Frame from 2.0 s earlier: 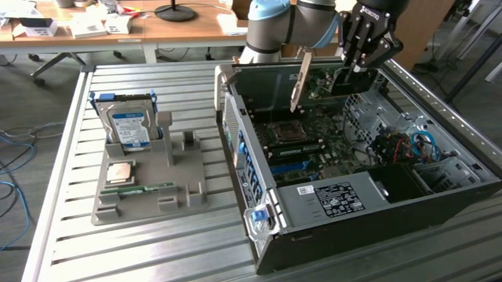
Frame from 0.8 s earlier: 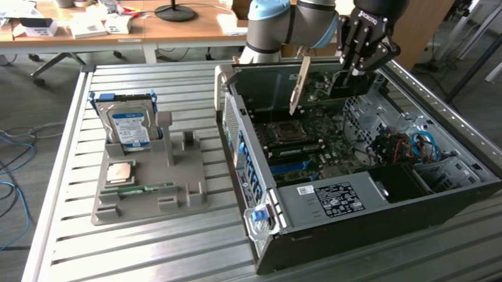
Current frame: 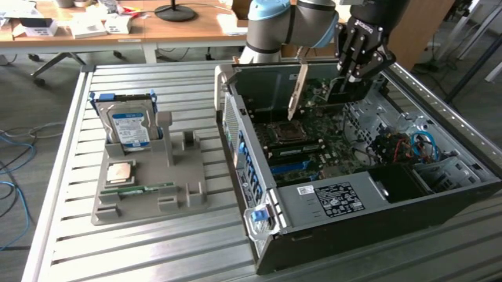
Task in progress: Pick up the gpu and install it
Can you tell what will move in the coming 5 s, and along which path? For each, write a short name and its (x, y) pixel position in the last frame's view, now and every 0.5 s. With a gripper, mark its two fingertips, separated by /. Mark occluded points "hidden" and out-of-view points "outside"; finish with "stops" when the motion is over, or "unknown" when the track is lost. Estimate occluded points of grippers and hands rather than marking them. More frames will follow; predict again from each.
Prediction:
green graphics card with metal bracket: (329, 89) (328, 92) (327, 95) (326, 97) (326, 98) (324, 98) (322, 99) (322, 99) (320, 101) (319, 103) (318, 106)
gripper: (341, 82)/(346, 87) (340, 86)/(345, 91) (339, 89)/(343, 94) (338, 91)/(342, 97) (337, 92)/(342, 97) (335, 92)/(340, 97) (334, 92)/(338, 97) (333, 92)/(338, 98) (333, 94)/(337, 99) (331, 97)/(336, 102) (330, 100)/(335, 105)

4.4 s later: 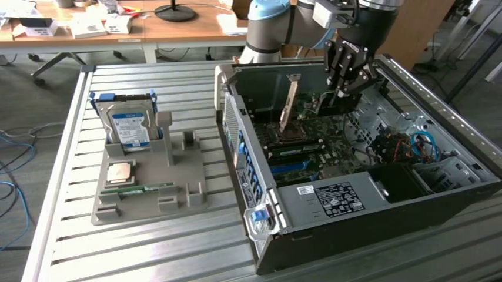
green graphics card with metal bracket: (319, 103) (318, 105) (317, 107) (316, 111) (316, 112) (315, 113) (316, 114) (317, 115) stops
gripper: (332, 96)/(336, 102) (330, 99)/(335, 104) (329, 102)/(334, 107) (328, 104)/(333, 109) (327, 106)/(332, 112) (327, 107)/(331, 112) (328, 108)/(332, 113) (329, 109)/(333, 115) (330, 110)/(334, 116) stops

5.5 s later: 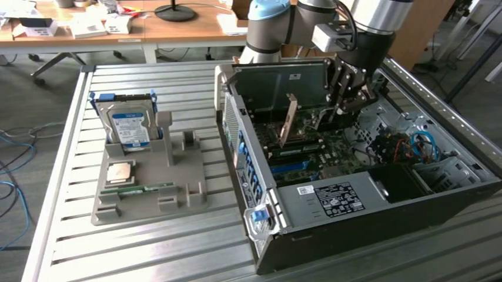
green graphics card with metal bracket: (319, 118) (319, 120) (318, 121) (317, 122) (317, 124) (316, 125) stops
gripper: (331, 113)/(335, 118) (331, 113)/(335, 119) (330, 115)/(335, 120) (330, 116)/(334, 122) (329, 117)/(333, 123) (329, 119)/(333, 124) (329, 119)/(333, 124) stops

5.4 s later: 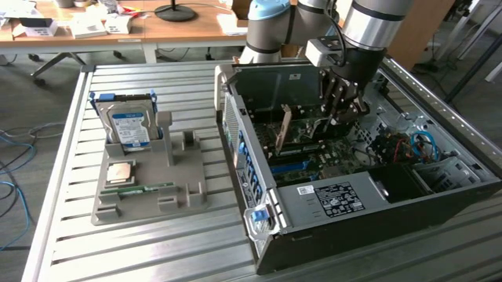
green graphics card with metal bracket: (313, 128) (313, 130) (312, 131) (311, 132) (310, 133) (309, 134) (308, 135) stops
gripper: (326, 122)/(330, 128) (326, 124)/(330, 130) (326, 125)/(330, 131) (324, 127)/(328, 133) (323, 127)/(326, 133) (322, 127)/(325, 133) (321, 129)/(325, 134) stops

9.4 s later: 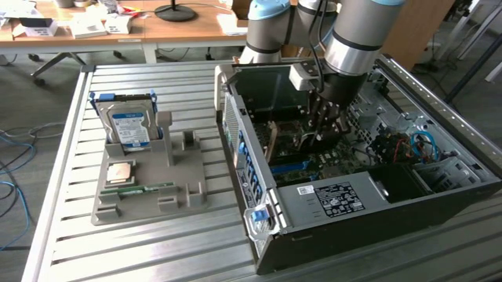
green graphics card with metal bracket: (300, 143) (299, 143) (298, 143) (298, 144) (297, 145) (296, 146) (295, 147) (294, 148) stops
gripper: (314, 137)/(317, 143) (313, 137)/(316, 143) (313, 137)/(316, 143) (312, 138)/(315, 143) (311, 139)/(314, 145) (309, 140)/(313, 145) (309, 141)/(312, 147) (308, 143)/(311, 149) stops

